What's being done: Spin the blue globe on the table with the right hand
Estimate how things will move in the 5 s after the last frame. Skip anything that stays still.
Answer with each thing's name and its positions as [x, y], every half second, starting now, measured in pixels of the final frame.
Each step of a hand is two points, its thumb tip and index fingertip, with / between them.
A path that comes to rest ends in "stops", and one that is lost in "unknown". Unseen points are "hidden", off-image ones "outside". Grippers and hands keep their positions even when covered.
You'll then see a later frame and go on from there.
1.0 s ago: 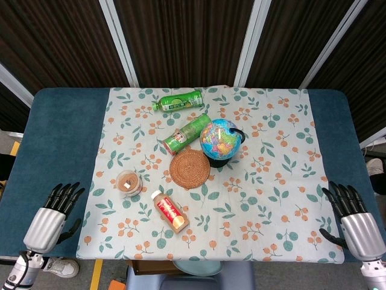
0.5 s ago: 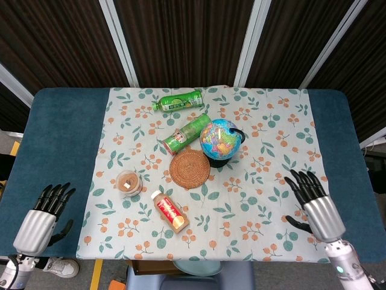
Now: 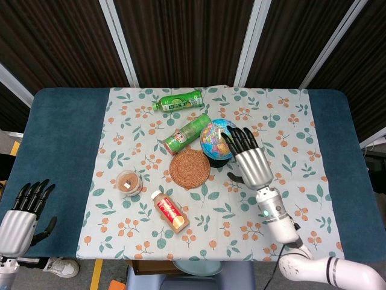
right robot hand: [228, 173]/[221, 133] [219, 161]/[213, 119] [222, 154]/[217, 114] [231, 150]/[228, 110] [239, 145]/[236, 106] [249, 149]/[245, 109] [245, 167]/[237, 125] [215, 162]/[207, 121] [215, 155]/[207, 114] [225, 151]/[219, 110] [237, 146]/[233, 106]

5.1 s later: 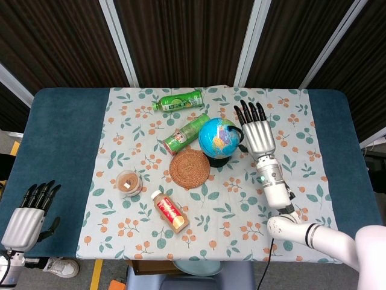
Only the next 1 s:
right robot hand: [239, 145]/[235, 106] [244, 140]/[240, 101] [284, 199]/[279, 160]

